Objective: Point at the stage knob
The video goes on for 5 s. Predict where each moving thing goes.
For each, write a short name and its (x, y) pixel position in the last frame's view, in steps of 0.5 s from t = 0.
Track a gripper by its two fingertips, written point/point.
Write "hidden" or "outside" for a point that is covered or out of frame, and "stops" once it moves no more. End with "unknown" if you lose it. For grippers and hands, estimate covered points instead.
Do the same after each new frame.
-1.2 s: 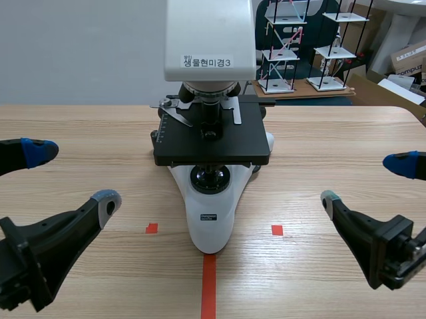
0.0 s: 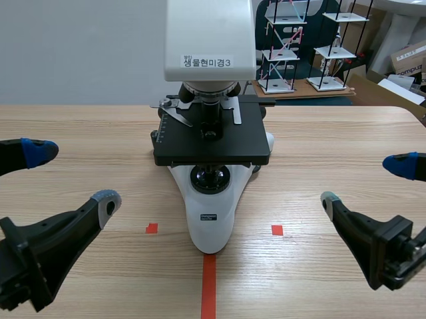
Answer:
robot's right gripper: (331, 201)/(391, 165) (340, 205)/(375, 187) (339, 192)/(339, 192) (320, 179)/(320, 179) (297, 145)/(297, 145) (291, 149)/(292, 149) stops

